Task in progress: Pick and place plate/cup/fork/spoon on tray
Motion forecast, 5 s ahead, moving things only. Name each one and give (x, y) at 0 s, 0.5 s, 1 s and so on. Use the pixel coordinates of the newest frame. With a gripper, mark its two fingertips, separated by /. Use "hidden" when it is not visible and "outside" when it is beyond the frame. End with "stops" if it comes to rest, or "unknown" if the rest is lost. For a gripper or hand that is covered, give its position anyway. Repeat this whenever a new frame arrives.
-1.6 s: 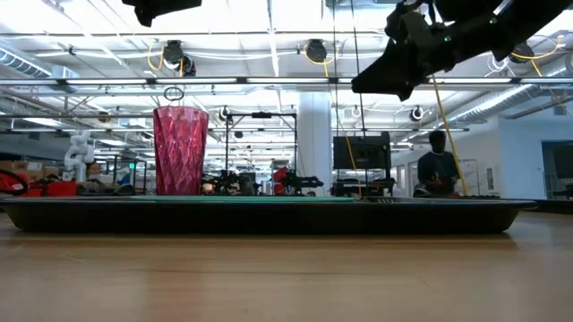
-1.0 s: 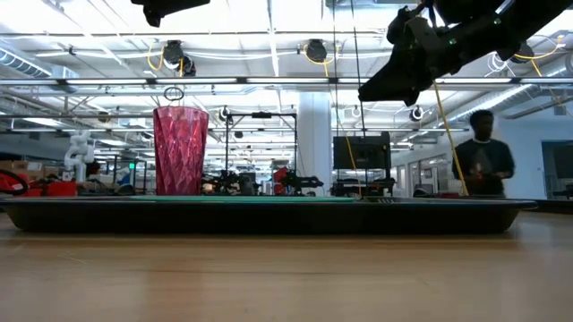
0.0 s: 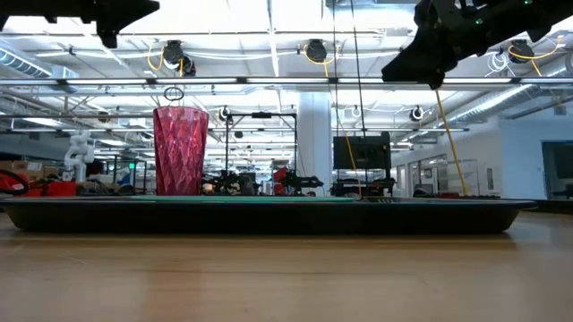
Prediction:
robot's left gripper: (162, 5)/outside (145, 3)/(145, 2) (148, 23)/(148, 23) (143, 43)/(143, 43) (143, 64)/(143, 64) (125, 55)/(124, 55) (127, 53)/(126, 53) (146, 83)/(146, 82) (132, 69)/(130, 68) (133, 49)/(131, 48) (132, 49)/(131, 48)
robot's right gripper: (381, 70)/(381, 75) (397, 71)/(396, 76) (412, 80)/(412, 80) (427, 74)/(427, 74) (433, 81)/(433, 81) (436, 85)/(436, 85) (438, 90)/(438, 90) stops

